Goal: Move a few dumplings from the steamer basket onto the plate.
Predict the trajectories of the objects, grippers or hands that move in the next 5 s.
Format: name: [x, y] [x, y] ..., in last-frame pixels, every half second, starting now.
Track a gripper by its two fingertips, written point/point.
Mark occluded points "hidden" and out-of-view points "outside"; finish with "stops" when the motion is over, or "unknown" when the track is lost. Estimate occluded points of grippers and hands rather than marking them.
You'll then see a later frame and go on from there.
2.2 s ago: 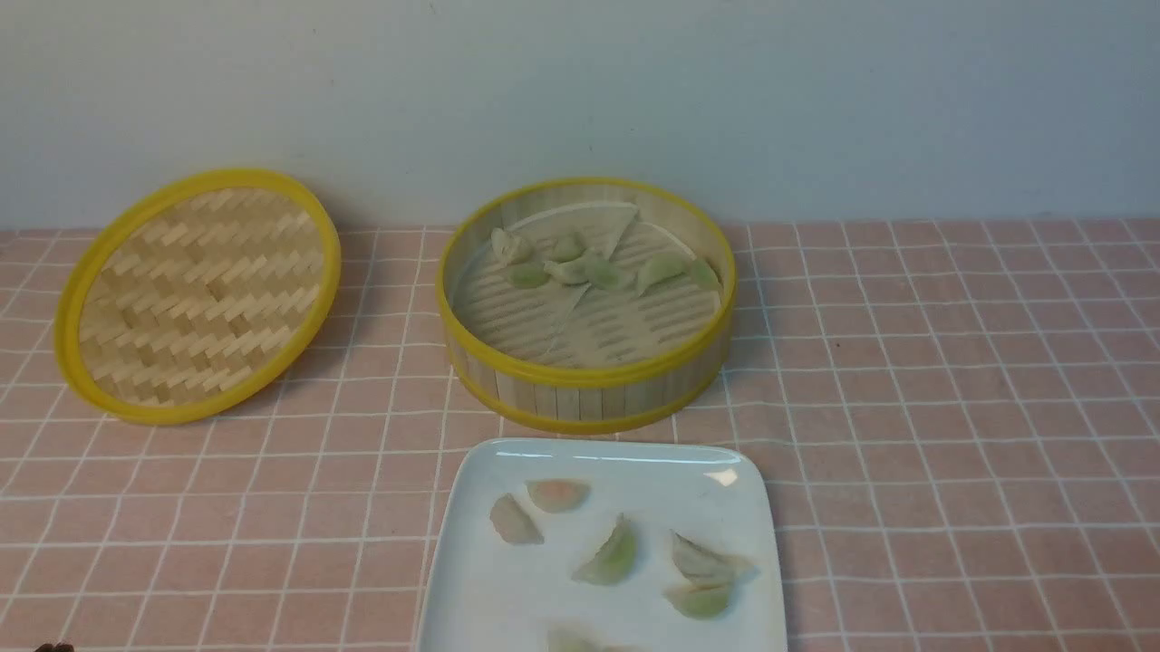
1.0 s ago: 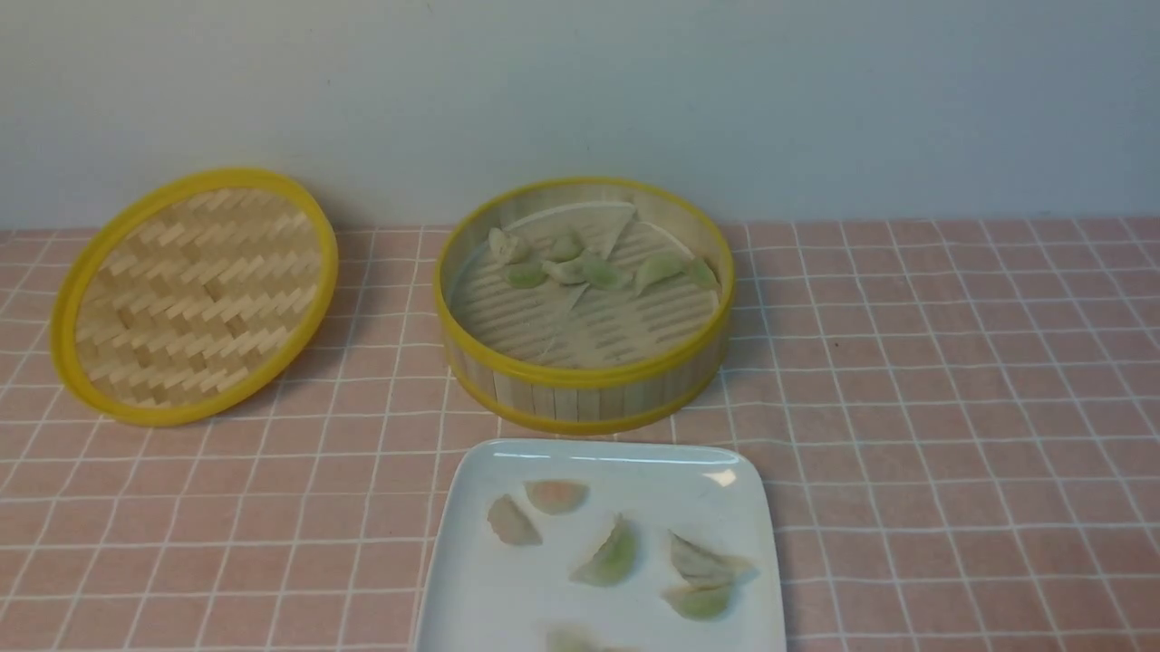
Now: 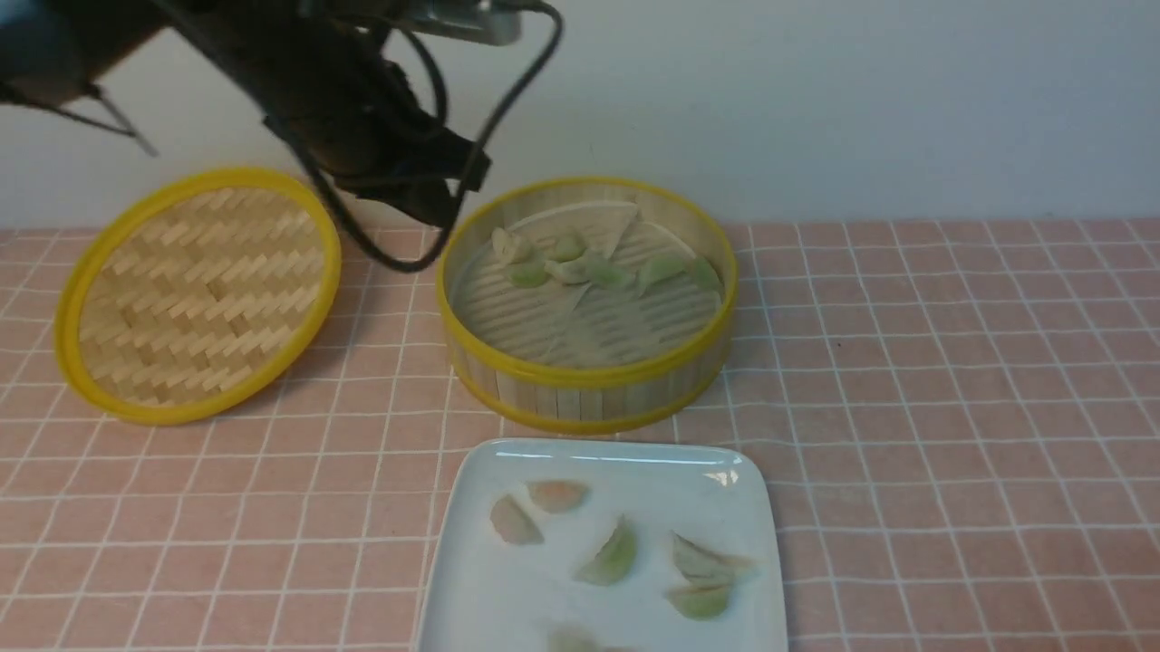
pale white dumpling: [569, 270] [569, 270] hidden hidden hidden hidden [546, 581] stops
robot's left gripper: [443, 213]/[443, 213] [538, 210]/[539, 211] [548, 260]/[577, 280] [559, 279]/[578, 292] [537, 212]/[563, 222] [506, 569]/[532, 586] [508, 523]/[573, 560] [514, 212]/[516, 212] [494, 228]/[535, 245] [504, 251]/[546, 269] [518, 272]/[530, 276]

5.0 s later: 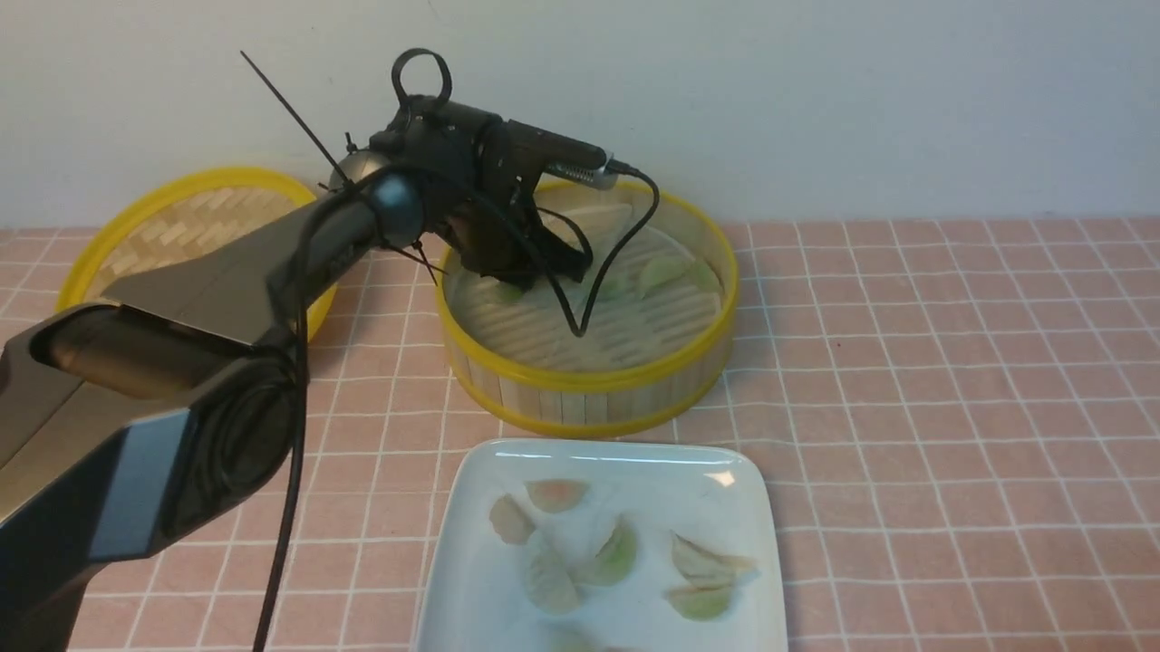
green dumpling: [506, 284] [518, 210] [546, 331] [577, 509] [589, 534] stops
robot's left gripper: [518, 272]/[530, 276] [522, 213]/[536, 217] [543, 343]/[559, 348] [605, 470]/[624, 481] [589, 393]/[603, 401] [460, 308]/[460, 308] [370, 441]/[370, 441] [143, 427]/[143, 427] outside outside outside

